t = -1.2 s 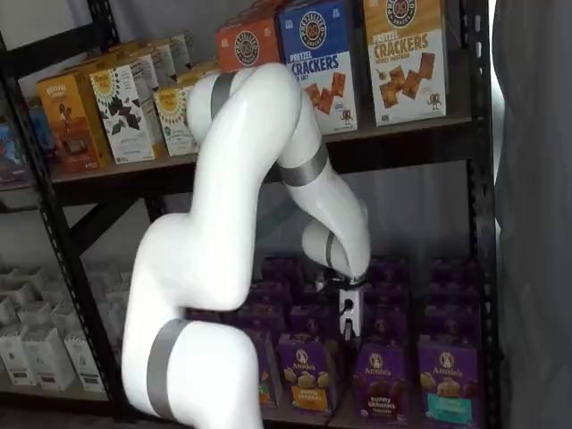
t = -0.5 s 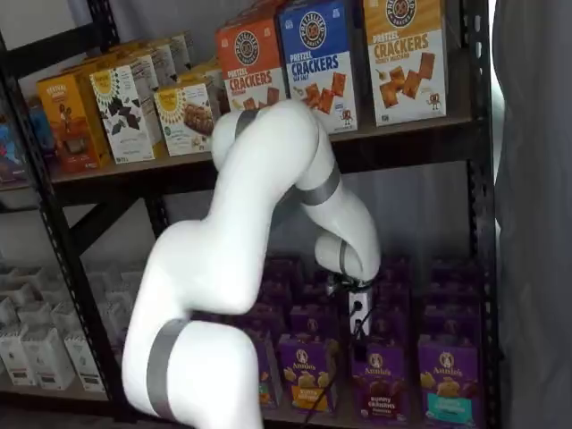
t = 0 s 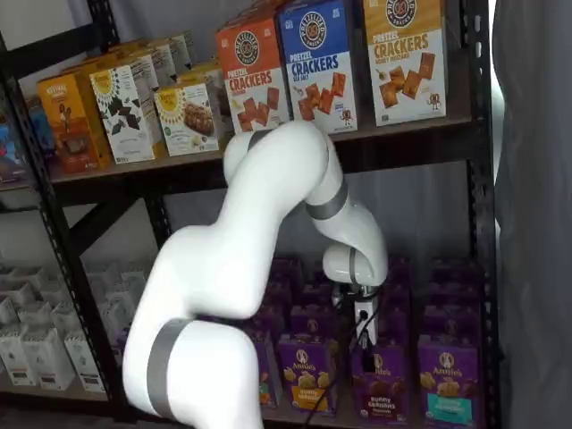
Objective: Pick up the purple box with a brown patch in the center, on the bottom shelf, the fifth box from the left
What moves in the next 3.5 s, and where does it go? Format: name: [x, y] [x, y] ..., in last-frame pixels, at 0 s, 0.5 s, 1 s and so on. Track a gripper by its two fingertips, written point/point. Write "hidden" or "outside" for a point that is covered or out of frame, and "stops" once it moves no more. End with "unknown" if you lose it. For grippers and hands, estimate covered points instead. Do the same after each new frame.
purple Bunny Grahams box with brown patch: [381, 381] [381, 381] [381, 382] [381, 382] [381, 382] [380, 383] [375, 387] [363, 392]
gripper: [369, 367]/[372, 339] [371, 369]/[374, 345] [371, 368]/[373, 349] [371, 368]/[373, 350] [370, 367]/[372, 354] [370, 367]/[371, 355] [366, 368]/[368, 357] [355, 374]/[356, 363]

